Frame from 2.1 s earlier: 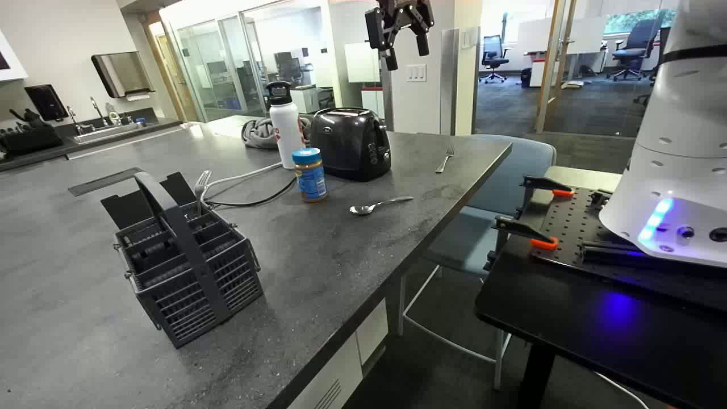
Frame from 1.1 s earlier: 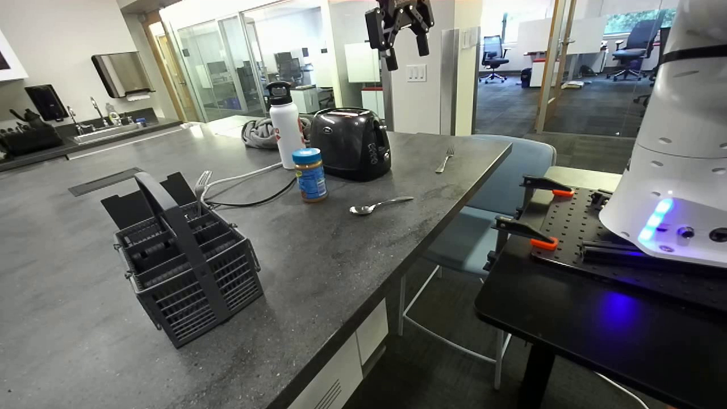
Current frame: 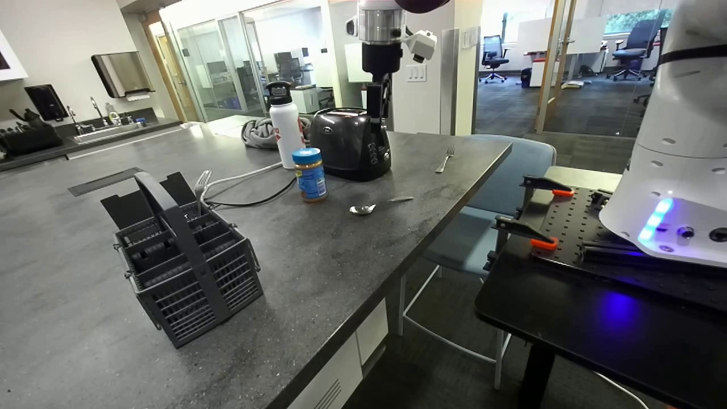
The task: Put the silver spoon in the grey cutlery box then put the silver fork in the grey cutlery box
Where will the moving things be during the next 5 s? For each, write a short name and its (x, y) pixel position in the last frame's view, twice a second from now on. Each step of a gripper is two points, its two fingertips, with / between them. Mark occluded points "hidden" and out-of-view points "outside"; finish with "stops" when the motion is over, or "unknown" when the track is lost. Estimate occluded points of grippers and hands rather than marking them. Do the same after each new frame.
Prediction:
gripper: (382, 117)/(375, 132) (385, 120)/(387, 139) (383, 145)/(398, 162) (385, 165)/(404, 180) (378, 174)/(400, 189) (377, 181)/(399, 195) (375, 179)/(394, 194) (372, 188)/(390, 203) (370, 194)/(387, 209) (372, 203)/(380, 210) (372, 207)/(374, 208)

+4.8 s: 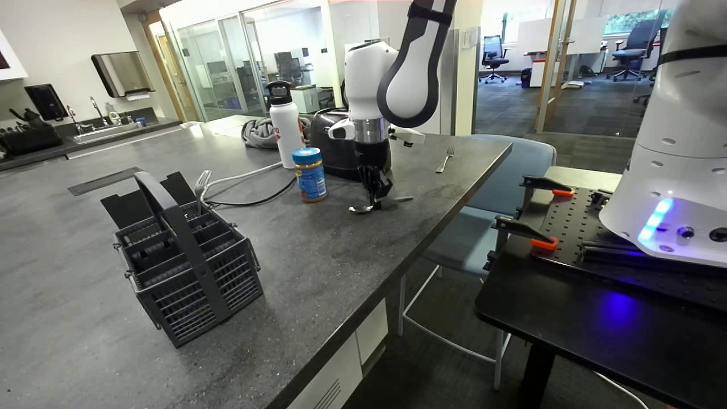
silver spoon: (378, 204) (364, 197) (340, 177) (294, 157) (269, 150) (245, 135) (236, 136) (209, 113) (200, 116) (192, 126) (182, 138)
gripper: (374, 206)/(376, 208) (362, 201)/(364, 203) (338, 178)/(340, 179) (289, 158)/(292, 160) (273, 154)/(275, 157) (240, 136)/(242, 138) (234, 138)/(236, 140) (204, 114)/(206, 115) (192, 122)/(194, 123) (191, 129)/(193, 131) (169, 148)/(170, 150)

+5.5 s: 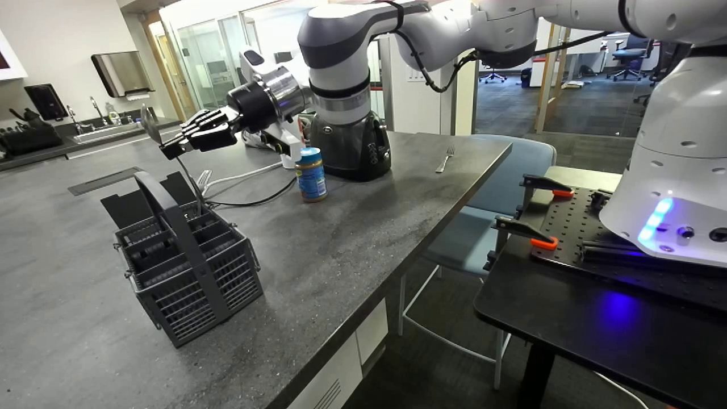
silver spoon: (171, 151) (180, 167) (180, 172) (178, 194) (177, 219) (176, 232) stops
gripper: (167, 154)/(168, 155) (175, 166)/(176, 168) (175, 173)/(176, 175) (178, 178)/(179, 180) (183, 193)/(187, 199) (180, 185)/(193, 204) (171, 152)/(190, 179) (166, 114)/(183, 139) (182, 92)/(191, 110) (208, 65)/(207, 74) (239, 70)/(236, 79)

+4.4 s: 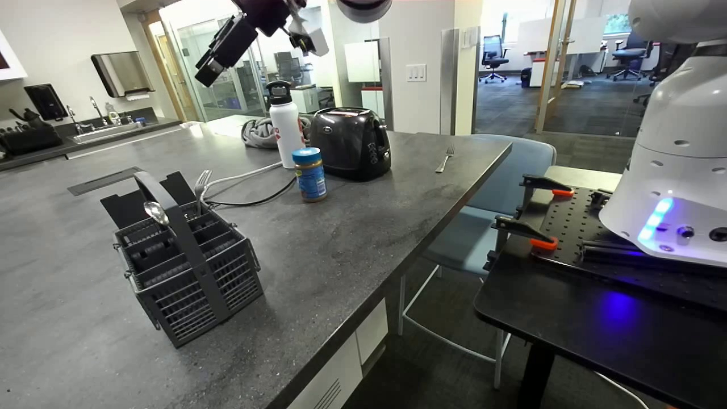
gripper: (202, 69)/(202, 81) (236, 68)/(232, 76) (253, 75)/(248, 86) (295, 84)/(287, 101) (317, 88)/(310, 109) (363, 81)/(353, 102) (413, 81)/(398, 102) (423, 79)/(404, 101) (457, 91)/(431, 106) (461, 107)/(431, 117) (477, 110)/(444, 118)

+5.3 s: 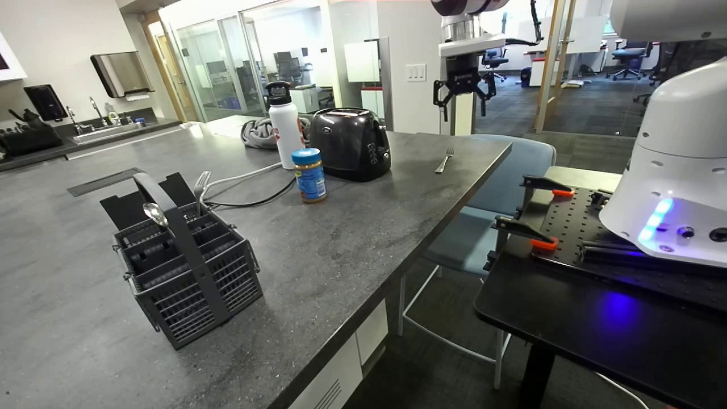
gripper: (481, 116)/(447, 121) (465, 128)/(433, 125) (468, 123)/(436, 122) (468, 129)/(438, 128) (457, 147)/(430, 144) (456, 148)/(429, 144) (464, 148)/(437, 145) (459, 153)/(432, 149) (458, 156)/(432, 151) (455, 160)/(434, 157) (448, 160)/(442, 159)

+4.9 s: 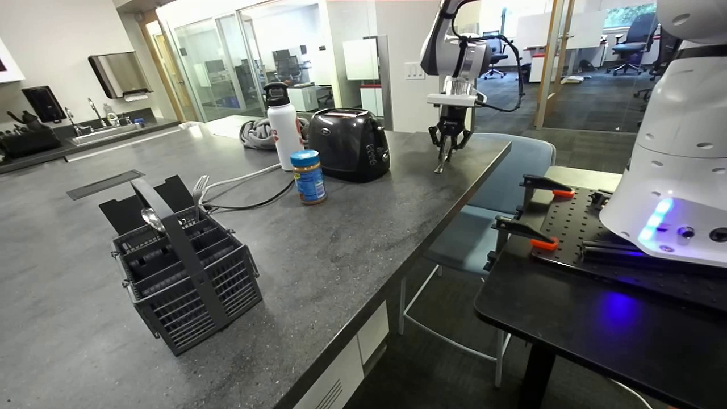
silver fork: (444, 160) (441, 156) (443, 130) (444, 99) (420, 88) (412, 91) (380, 81) (330, 60) (310, 54) (293, 53) (277, 57)
gripper: (449, 161)/(441, 159) (444, 156)/(442, 156) (446, 127)/(444, 127) (444, 95)/(442, 94) (421, 82)/(419, 82) (409, 93)/(407, 93) (382, 84)/(381, 84) (329, 59)/(328, 58) (306, 55)/(305, 54) (292, 56)/(291, 55) (271, 61)/(273, 60)

